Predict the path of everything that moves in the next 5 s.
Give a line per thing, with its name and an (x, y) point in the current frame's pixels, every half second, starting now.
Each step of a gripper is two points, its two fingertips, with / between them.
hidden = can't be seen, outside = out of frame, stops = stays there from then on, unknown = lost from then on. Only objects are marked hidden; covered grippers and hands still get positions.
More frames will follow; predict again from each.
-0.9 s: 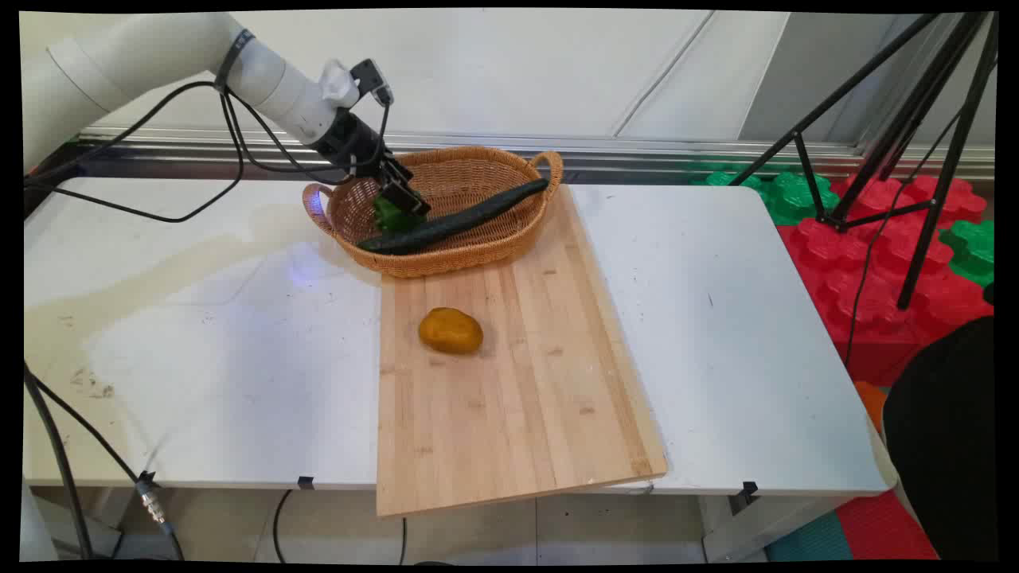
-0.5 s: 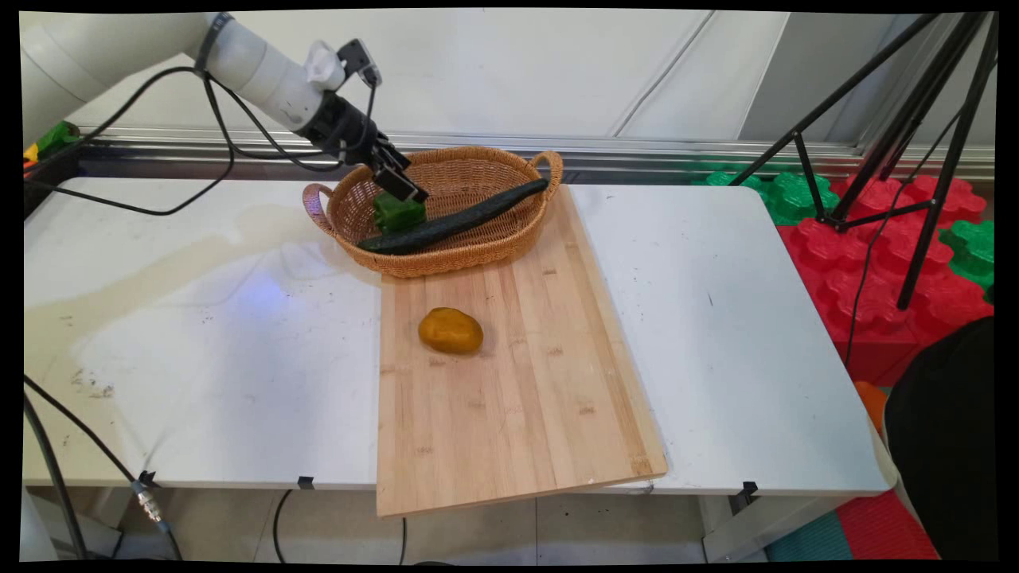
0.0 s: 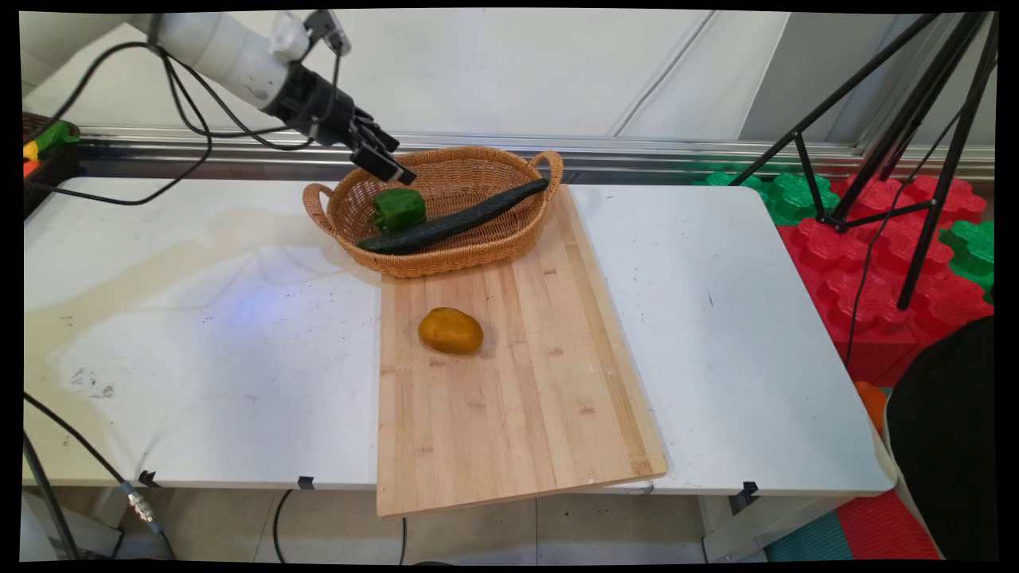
black robot gripper: (412, 178)/(396, 143) (393, 171)/(380, 134) (377, 193)/(369, 153) (366, 230)/(366, 185) (376, 285)/(386, 232) (403, 320)/(416, 264) (428, 336)/(443, 282) (447, 350)/(463, 297) (459, 353)/(469, 306) (464, 351)/(471, 308) (464, 338)/(469, 294)

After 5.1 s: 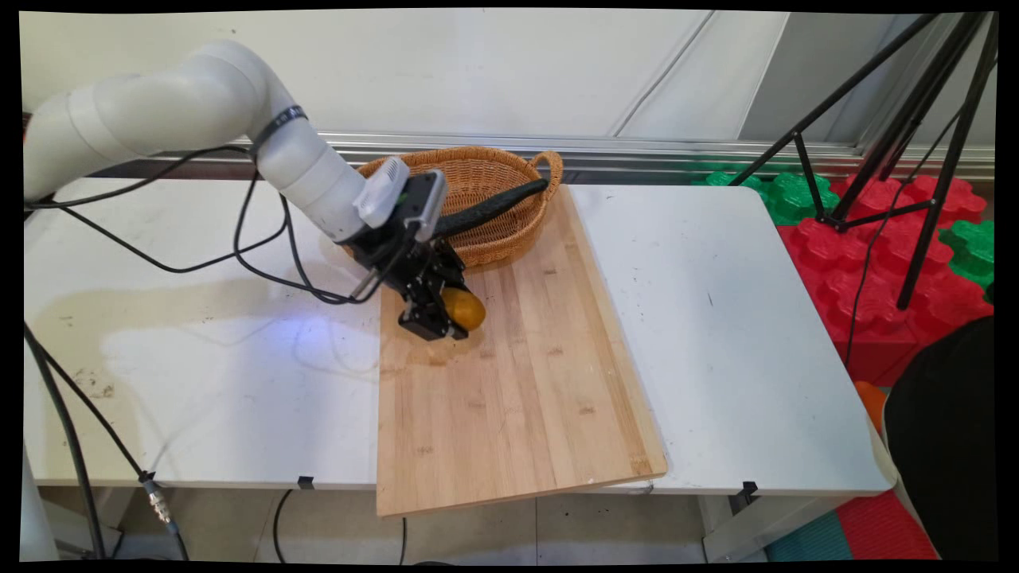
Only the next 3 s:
yellow-brown potato: (454, 307) (437, 276) (420, 235) (402, 193) (394, 164) (415, 169) (437, 174)
black robot gripper: (463, 334)/(468, 290) (450, 303)/(447, 257) (436, 256)/(430, 217) (422, 209)/(412, 177) (418, 175)/(405, 150) (437, 180)/(425, 156) (456, 186)/(445, 162)

